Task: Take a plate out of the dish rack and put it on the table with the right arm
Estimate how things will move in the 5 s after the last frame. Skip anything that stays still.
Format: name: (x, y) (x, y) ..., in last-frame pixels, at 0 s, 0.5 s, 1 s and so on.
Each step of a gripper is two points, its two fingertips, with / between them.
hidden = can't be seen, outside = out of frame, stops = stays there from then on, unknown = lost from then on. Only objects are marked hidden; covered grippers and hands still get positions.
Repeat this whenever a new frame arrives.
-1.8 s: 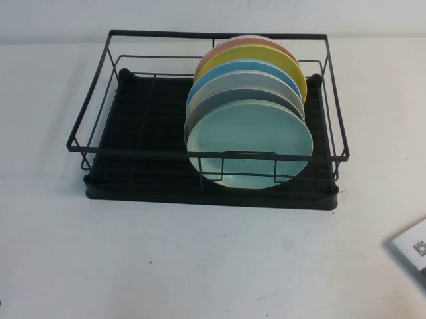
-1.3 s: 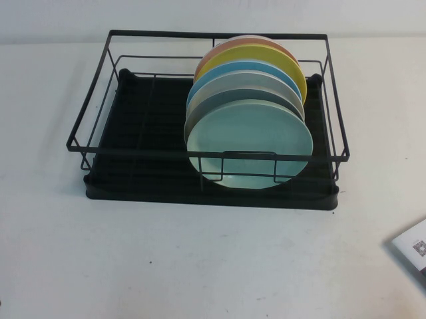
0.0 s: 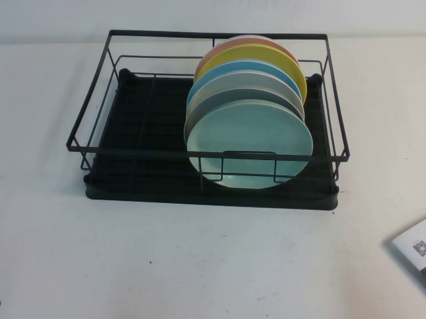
mint green plate: (250, 144) (250, 144) (250, 144) (250, 144) (250, 144) (250, 144) (248, 144) (246, 145) (244, 145) (245, 136) (242, 99)
robot's right gripper: outside outside outside (311, 146)/(315, 142) (276, 141)/(284, 118) (265, 127)/(272, 104) (264, 125)/(270, 105) (265, 114)/(270, 100) (264, 120)/(270, 106) (270, 105)/(272, 100) (278, 47)/(280, 43)

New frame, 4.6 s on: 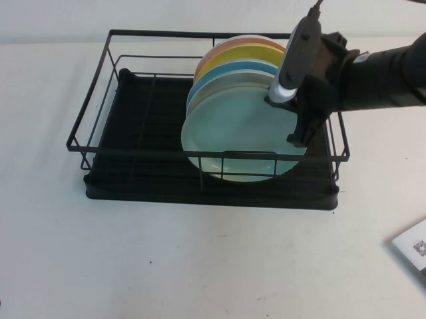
mint green plate: (246, 134) (242, 90) (256, 68) (302, 177) (282, 238) (248, 251) (240, 257) stops
robot's right gripper: (271, 99)/(273, 94) (281, 41)/(282, 37) (314, 12)/(316, 8) (363, 127)/(366, 125) (349, 217)/(351, 217) (299, 242)/(301, 242) (294, 248)/(299, 249) (291, 235)/(313, 238) (364, 193)/(365, 193) (416, 233)/(416, 233) outside

